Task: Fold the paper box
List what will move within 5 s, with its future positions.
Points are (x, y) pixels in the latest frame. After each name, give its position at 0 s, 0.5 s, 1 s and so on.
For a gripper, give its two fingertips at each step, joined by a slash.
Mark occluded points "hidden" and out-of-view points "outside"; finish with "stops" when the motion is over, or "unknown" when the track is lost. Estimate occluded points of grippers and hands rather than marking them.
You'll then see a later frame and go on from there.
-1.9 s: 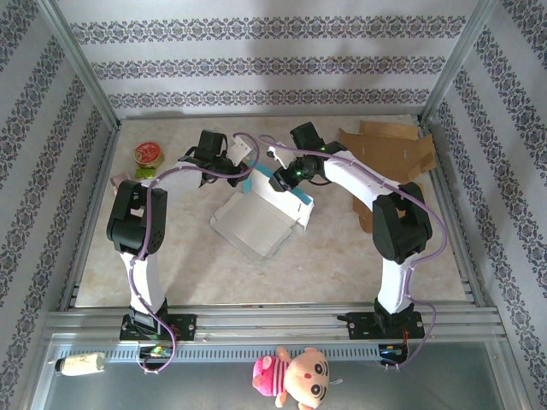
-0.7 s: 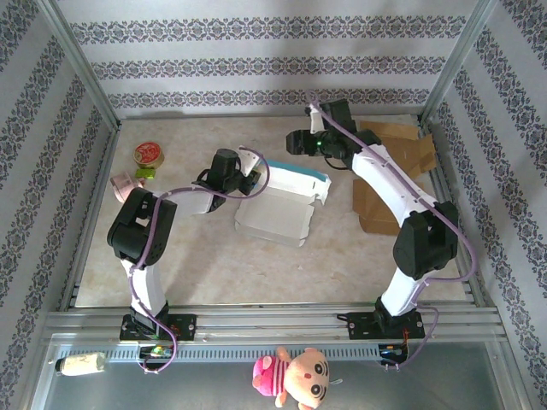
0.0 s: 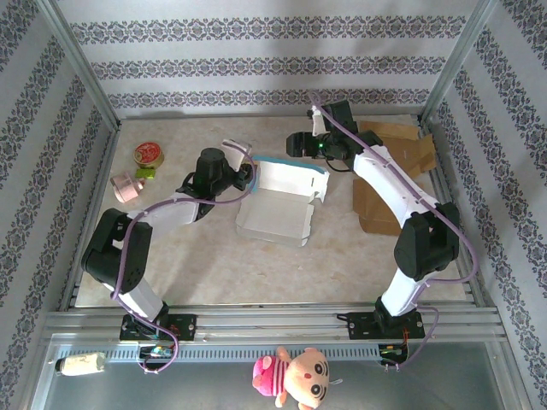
blue and white paper box: (280, 201) (280, 201) (277, 203) (274, 205) (272, 207) (269, 205) (267, 203) (268, 205) (270, 209) stops
robot's left gripper: (245, 159)/(254, 164) (238, 166)/(247, 172) (240, 167)/(249, 173) (249, 174)/(252, 177) (252, 169)/(254, 172) (253, 167)/(253, 167) (255, 165)/(256, 165) (253, 166)/(257, 170) (240, 157)/(255, 168) (206, 152)/(225, 151) (224, 151)/(238, 144)
robot's right gripper: (290, 147)/(310, 147) (282, 171)/(297, 161) (282, 172)/(289, 167) (279, 174)/(284, 170) (279, 174)/(283, 171) (278, 174)/(282, 170) (278, 173)/(282, 170) (278, 174)/(282, 170) (277, 175)/(281, 170) (267, 187)/(270, 174) (273, 164)/(285, 153)

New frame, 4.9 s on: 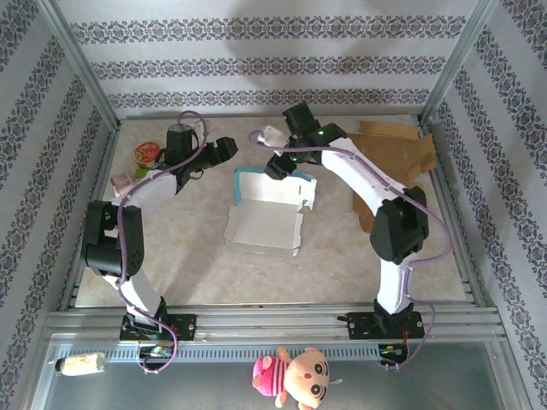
robot's left gripper: (222, 153)/(236, 146) (231, 167)/(246, 159) (237, 175)/(246, 171) (236, 179)/(244, 175) (235, 179)/(244, 175) (237, 181)/(245, 177) (237, 182)/(246, 178) (236, 183)/(245, 178) (235, 183)/(245, 179) (235, 183)/(245, 178) (224, 179)/(240, 176)
robot's right gripper: (269, 170)/(277, 157) (294, 165)/(312, 169) (292, 172)/(308, 178) (289, 179)/(303, 185) (289, 180)/(295, 184) (293, 190)/(309, 195) (286, 213)/(306, 216) (284, 206)/(301, 211) (283, 206)/(301, 209) (308, 203)/(318, 202) (315, 195)/(316, 195)

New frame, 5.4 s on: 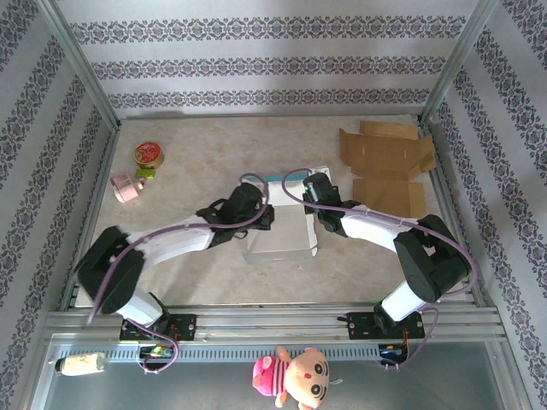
blue and white paper box: (278, 217) (277, 214) (276, 211) (275, 208) (276, 207) (274, 207) (271, 206) stops
robot's left gripper: (271, 213)/(271, 213) (292, 228)/(292, 228) (293, 223)/(293, 223) (300, 229)/(300, 229) (303, 226)/(303, 226) (302, 224)/(302, 224) (290, 222)/(294, 222) (291, 206)/(291, 206) (296, 226)/(296, 226) stops
robot's right gripper: (317, 192)/(318, 192) (317, 193)/(318, 192) (314, 194)/(315, 194) (317, 193)/(318, 193) (311, 193)/(314, 193) (308, 198)/(310, 199) (309, 199)/(311, 200) (309, 200)/(311, 200) (311, 201)/(313, 201) (305, 202)/(307, 203) (301, 212)/(302, 212)

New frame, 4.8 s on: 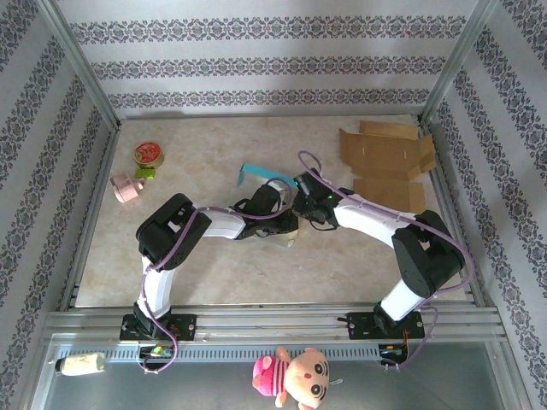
blue and white paper box: (269, 205) (268, 206) (268, 209) (268, 213) (269, 216) stops
robot's left gripper: (298, 225)/(298, 225) (294, 225)/(295, 224) (274, 210)/(279, 210) (226, 161)/(245, 158) (237, 182)/(254, 179) (239, 189)/(253, 186) (235, 188)/(252, 185) (214, 178)/(234, 174) (203, 198)/(222, 191) (217, 194)/(231, 188) (220, 193)/(233, 187)
robot's right gripper: (300, 208)/(302, 208) (300, 211)/(302, 212) (301, 212)/(303, 212) (301, 211)/(303, 212) (301, 210)/(302, 211) (295, 207)/(299, 208) (288, 202)/(300, 202) (309, 163)/(322, 159) (303, 180)/(308, 168) (294, 187)/(295, 176) (285, 189)/(286, 178)

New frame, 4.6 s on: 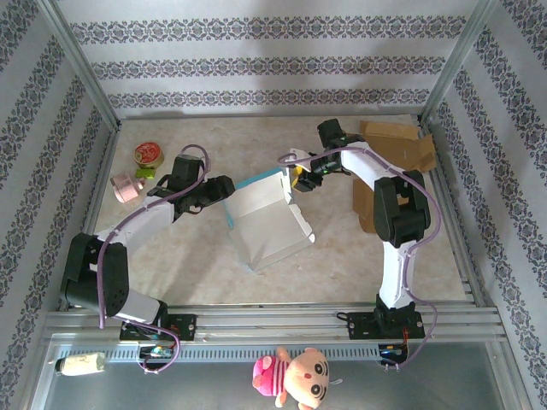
blue and white paper box: (266, 219) (266, 220) (267, 221) (267, 222) (262, 222) (258, 222) (254, 220) (252, 215) (258, 217) (277, 221) (295, 226)
robot's left gripper: (218, 194)/(232, 188) (220, 193)/(233, 187) (221, 192)/(234, 187) (221, 191)/(234, 186) (221, 191)/(233, 186) (220, 193)/(233, 187) (220, 193)/(233, 188) (216, 193)/(228, 187) (210, 195)/(225, 188) (196, 196)/(212, 188) (195, 197)/(211, 190)
robot's right gripper: (293, 186)/(294, 176) (283, 189)/(284, 178) (274, 185)/(275, 175) (263, 187)/(266, 179) (262, 185)/(264, 182) (259, 184)/(259, 184) (257, 195)/(258, 194) (261, 196)/(263, 195) (263, 195)/(263, 195) (261, 188)/(261, 188) (274, 207)/(273, 207)

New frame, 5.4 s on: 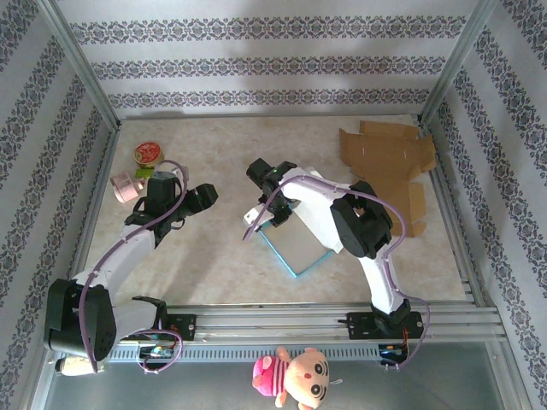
blue and white paper box: (302, 225) (304, 222) (304, 220) (291, 229) (292, 234) (285, 229) (273, 217) stops
robot's left gripper: (198, 198)/(214, 192) (201, 198)/(216, 191) (203, 198)/(218, 191) (216, 224)/(225, 216) (235, 209)/(240, 202) (221, 215)/(229, 206) (240, 235)/(251, 230) (239, 219)/(249, 218) (241, 223)/(244, 223) stops
robot's right gripper: (276, 222)/(271, 217) (274, 219)/(268, 212) (273, 219)/(268, 211) (257, 230)/(254, 224) (269, 221)/(269, 219) (270, 208)/(270, 206) (266, 196)/(267, 194) (267, 197)/(267, 195) (265, 200)/(267, 192) (265, 191)/(267, 182) (270, 192)/(271, 185)

